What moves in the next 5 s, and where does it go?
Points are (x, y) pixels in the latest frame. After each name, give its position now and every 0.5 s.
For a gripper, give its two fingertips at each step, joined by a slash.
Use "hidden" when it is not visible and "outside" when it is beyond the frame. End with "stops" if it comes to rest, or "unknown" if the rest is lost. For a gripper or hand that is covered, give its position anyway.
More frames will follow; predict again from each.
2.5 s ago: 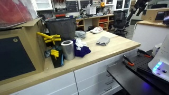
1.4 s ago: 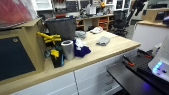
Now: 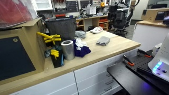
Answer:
grey towel: (103, 41) (103, 41) (103, 41) (103, 41) (103, 41) (103, 41) (103, 41) (106, 39) (107, 38) (106, 36) (104, 35)
gripper: (113, 23)/(109, 24) (108, 28)/(105, 30) (106, 33)/(104, 35) (104, 37)/(102, 40) (105, 41)/(103, 43) (104, 43)/(104, 44) (104, 40)/(104, 40) (108, 32)/(108, 33) (110, 30)/(110, 30) (104, 26)/(104, 26) (100, 26)/(100, 26)

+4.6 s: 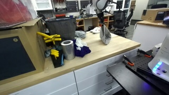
grey towel: (105, 35) (104, 35) (104, 34) (103, 30) (105, 25) (108, 21) (109, 19) (110, 21) (112, 23) stops
gripper: (103, 25)/(103, 26) (100, 26)/(100, 26) (101, 25)/(101, 25) (105, 18)/(105, 18) (107, 8)/(107, 8) (110, 2)/(109, 2) outside (112, 0)/(112, 0) (113, 3)/(113, 3) (114, 5)/(114, 5) (115, 1)/(115, 1)

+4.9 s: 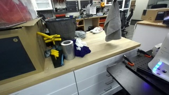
grey towel: (113, 23) (115, 25) (113, 29) (110, 33) (107, 36) (107, 39) stops
gripper: (115, 2)/(115, 2) (117, 2)/(117, 2) (113, 13)/(113, 13) (109, 21)/(109, 21) (108, 21)/(108, 21) (109, 21)/(106, 23) (111, 17)/(105, 20) (111, 22)/(105, 23) (112, 26)/(106, 27) (113, 29)/(107, 30) (116, 32)/(109, 34)

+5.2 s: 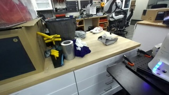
grey towel: (107, 40) (107, 40) (107, 40) (107, 40) (108, 40) (109, 41) (111, 43) stops
gripper: (117, 32)/(111, 34) (119, 35)/(113, 37) (116, 38)/(110, 40) (114, 41)/(109, 43) (112, 43)/(110, 44) (114, 44)/(114, 44) (118, 40)/(117, 41) (120, 34)/(116, 36) (121, 32)/(116, 35) (120, 35)/(115, 38) (119, 36)/(113, 39)

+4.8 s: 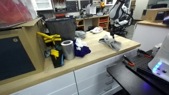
grey towel: (111, 43) (111, 43) (111, 43) (111, 43) (110, 42) (108, 41) (106, 40) (104, 40) (103, 41) (100, 42) (98, 43)
gripper: (120, 36)/(114, 38) (117, 38)/(113, 40) (115, 39)/(114, 40) (114, 38)/(114, 38) (109, 31)/(109, 31) (101, 27)/(101, 27) (95, 26)/(95, 26) (92, 28)/(92, 28) (89, 29)/(89, 29) (84, 30)/(84, 30) (86, 30)/(84, 30)

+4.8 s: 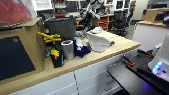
gripper: (83, 30)/(83, 30) (92, 29)/(89, 28) (105, 31)/(100, 30) (112, 35)/(106, 35) (118, 38)/(112, 40) (122, 39)/(116, 42) (121, 39)/(116, 43) (119, 39)/(113, 44) (115, 39)/(112, 42) (113, 41)/(113, 41) (111, 35)/(111, 35)

